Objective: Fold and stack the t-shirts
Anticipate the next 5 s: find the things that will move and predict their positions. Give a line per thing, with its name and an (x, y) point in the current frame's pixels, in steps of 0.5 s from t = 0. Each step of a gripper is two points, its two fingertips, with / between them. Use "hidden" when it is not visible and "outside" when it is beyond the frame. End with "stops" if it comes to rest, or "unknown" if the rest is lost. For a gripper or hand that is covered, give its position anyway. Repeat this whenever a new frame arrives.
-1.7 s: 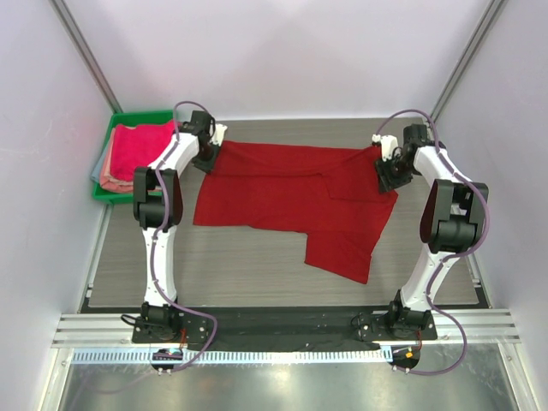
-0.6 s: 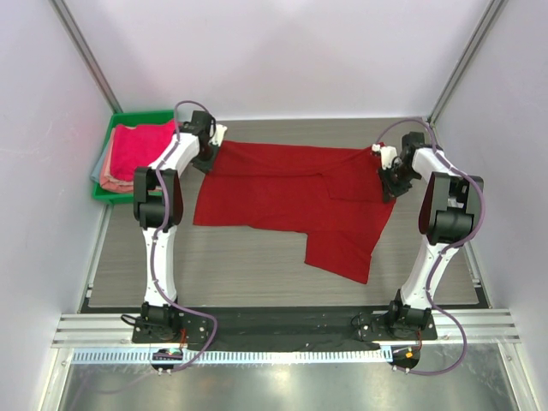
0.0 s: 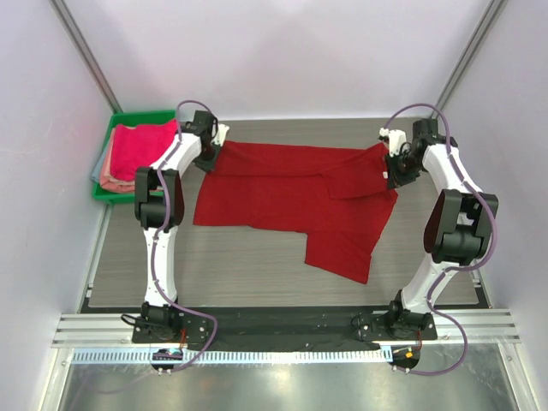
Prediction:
robot's right gripper: (389, 188)/(389, 188) (385, 191)/(389, 189) (362, 184)/(366, 181) (335, 194)/(339, 191) (329, 195)/(334, 191) (330, 196)/(333, 193) (331, 194)/(331, 194) (326, 195)/(328, 192) (370, 195)/(374, 192) (379, 201)/(384, 199) (376, 205)/(381, 203)

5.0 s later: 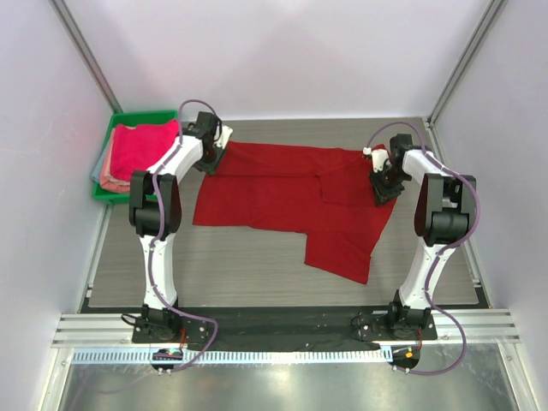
robot's right gripper: (376, 205)/(380, 203) (377, 203)/(377, 203) (381, 193)/(381, 193) (381, 200)/(383, 199) (378, 202)/(381, 201) (378, 202)/(382, 201) (379, 203)/(379, 203) (381, 193)/(381, 193) (382, 190)/(382, 190) (373, 197)/(373, 197) (372, 194)/(377, 193)

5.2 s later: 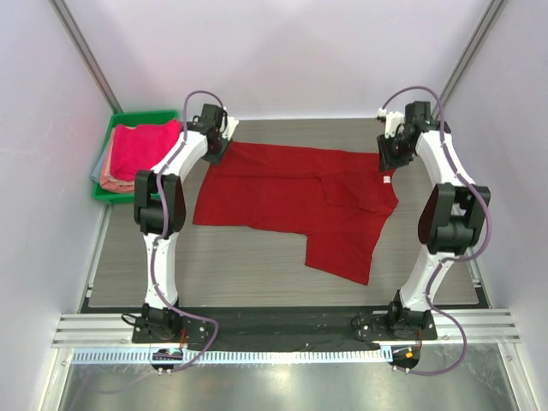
dark red t-shirt: (306, 199) (306, 199) (309, 189) (311, 181) stops
robot's left gripper: (208, 160)/(215, 164) (211, 162)/(219, 166) (211, 158)/(219, 162) (214, 148)/(223, 153) (210, 161)/(217, 165) (212, 192)/(217, 195) (212, 197)/(217, 199) (211, 197)/(217, 199) (211, 197)/(217, 199) (212, 197)/(217, 199) (200, 193)/(209, 199)
robot's right gripper: (380, 171)/(385, 170) (380, 166)/(384, 165) (383, 151)/(387, 150) (384, 139)/(389, 137) (369, 129)/(377, 125) (334, 181)/(339, 177) (329, 186)/(335, 182) (331, 181)/(335, 178) (329, 180)/(329, 180) (323, 178)/(326, 175) (352, 195)/(356, 189)

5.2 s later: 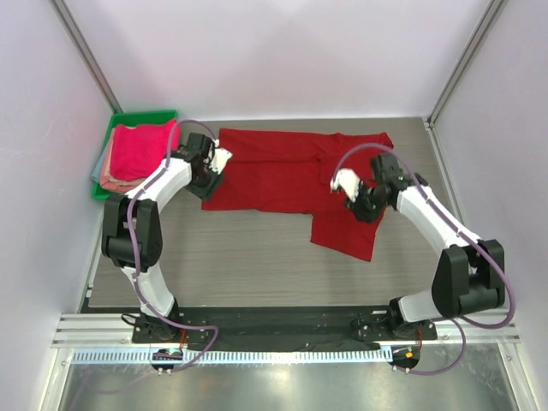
dark red t-shirt: (312, 180) (312, 180) (312, 180) (311, 179) (311, 179) (311, 179) (311, 179) (310, 178) (302, 171) (306, 163) (305, 161)
robot's left gripper: (196, 193)/(208, 201) (192, 197)/(205, 204) (187, 198)/(200, 205) (183, 203)/(194, 208) (194, 206)/(204, 209) (200, 207)/(205, 209) (202, 209)/(206, 211) (205, 208)/(206, 208) (205, 195)/(205, 195) (208, 160)/(208, 160) (212, 163)/(213, 163)
robot's right gripper: (358, 219)/(361, 212) (367, 257)/(367, 248) (368, 262)/(367, 255) (369, 250)/(369, 250) (369, 246)/(369, 246) (369, 245)/(369, 245) (368, 245)/(368, 245) (368, 239)/(368, 239) (373, 187)/(373, 187) (376, 155)/(376, 155) (377, 132)/(377, 132)

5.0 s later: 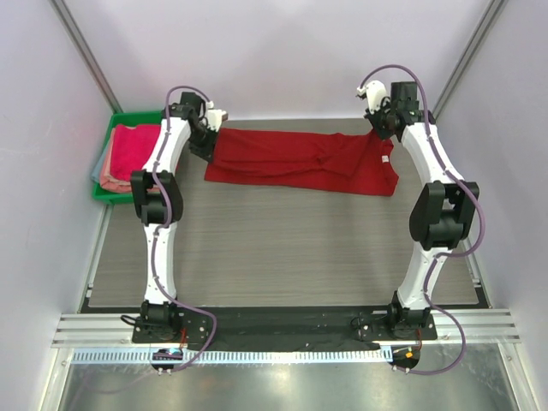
robot's left gripper: (213, 162)/(213, 162) (212, 152)/(214, 153) (208, 147)/(213, 149) (219, 164)/(222, 166) (218, 169)/(221, 171) (217, 170)/(221, 172) (216, 174)/(221, 176) (204, 165)/(211, 172) (210, 178)/(214, 184) stops
robot's right gripper: (377, 131)/(377, 131) (371, 124)/(371, 124) (368, 129)/(377, 125) (350, 166)/(357, 162) (345, 172)/(350, 168) (346, 170)/(346, 170) (328, 131)/(333, 127) (348, 150)/(354, 146) (356, 153)/(362, 148) stops

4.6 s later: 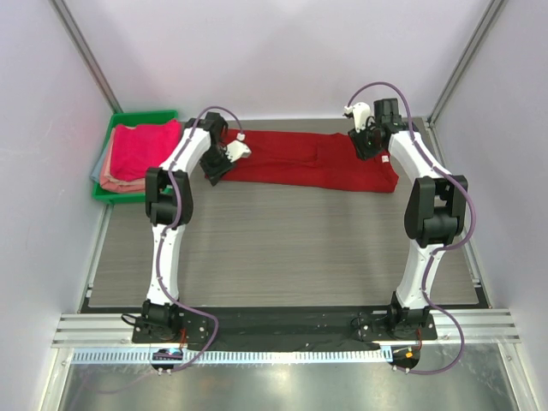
dark red t-shirt: (305, 160) (305, 160) (305, 160) (305, 160) (305, 160) (305, 160) (302, 168) (300, 175) (296, 191) (293, 197) (290, 200)
robot's left gripper: (212, 180)/(215, 185) (212, 177)/(215, 183) (211, 176)/(214, 184) (209, 172)/(212, 178) (208, 170)/(213, 178) (211, 177)/(215, 185) (212, 178)/(213, 179) (213, 207)/(213, 207) (228, 249)/(228, 249) (252, 268)/(252, 269) (287, 269)/(287, 269)
robot's right gripper: (358, 156)/(364, 152) (358, 156)/(365, 152) (359, 158)/(365, 154) (359, 158)/(366, 153) (359, 158)/(366, 153) (360, 158)/(366, 153) (359, 159)/(366, 154) (361, 165)/(368, 160) (363, 163)/(368, 160) (347, 159)/(351, 155) (325, 139)/(328, 136)

